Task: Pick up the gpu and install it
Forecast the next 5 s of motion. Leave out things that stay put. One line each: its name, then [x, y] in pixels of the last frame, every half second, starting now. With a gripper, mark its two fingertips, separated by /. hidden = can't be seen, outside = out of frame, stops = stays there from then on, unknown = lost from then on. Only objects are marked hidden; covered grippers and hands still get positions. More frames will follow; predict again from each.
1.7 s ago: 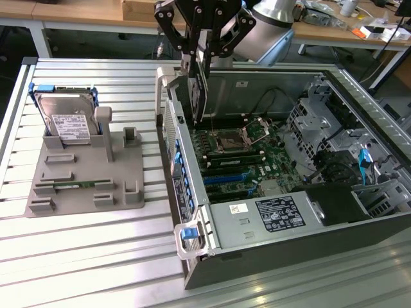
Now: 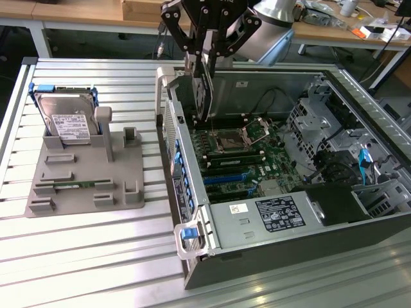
graphics card with black fan: [202, 85] [205, 85] [207, 84] [210, 84] [213, 84] [216, 84] [219, 84] [222, 84] [225, 84] [228, 84] [231, 84]
gripper: [208, 75]/[198, 74] [210, 75]/[199, 74] [214, 75]/[204, 74] [217, 75]/[207, 74] [220, 75]/[210, 74] [222, 75]/[212, 74] [225, 75]/[215, 74] [228, 75]/[218, 74] [231, 75]/[221, 74] [233, 75]/[223, 74] [235, 75]/[226, 74]

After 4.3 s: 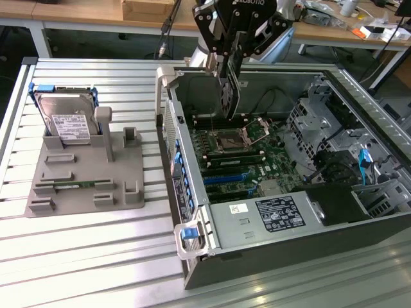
graphics card with black fan: [227, 84] [229, 84] [232, 84] [235, 84] [238, 83] [241, 83] [245, 83] [250, 83] [253, 83] [256, 83] [257, 83]
gripper: [232, 75]/[222, 74] [234, 75]/[225, 74] [237, 75]/[227, 74] [239, 75]/[230, 74] [244, 75]/[234, 74] [247, 75]/[237, 74] [251, 75]/[242, 74] [257, 75]/[247, 74] [260, 75]/[251, 74] [263, 75]/[254, 74] [266, 75]/[257, 74]

